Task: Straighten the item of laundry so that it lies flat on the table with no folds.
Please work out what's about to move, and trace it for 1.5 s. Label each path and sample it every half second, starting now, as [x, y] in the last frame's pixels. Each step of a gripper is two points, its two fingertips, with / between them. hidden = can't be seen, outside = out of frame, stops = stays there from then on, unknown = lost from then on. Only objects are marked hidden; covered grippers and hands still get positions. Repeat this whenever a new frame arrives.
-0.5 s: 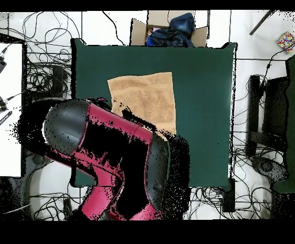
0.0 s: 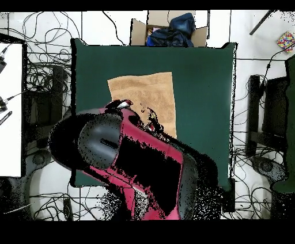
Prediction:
gripper: [138, 109]/[147, 119] [158, 110]/[166, 119] [178, 101]/[188, 108] [168, 105]/[178, 112]

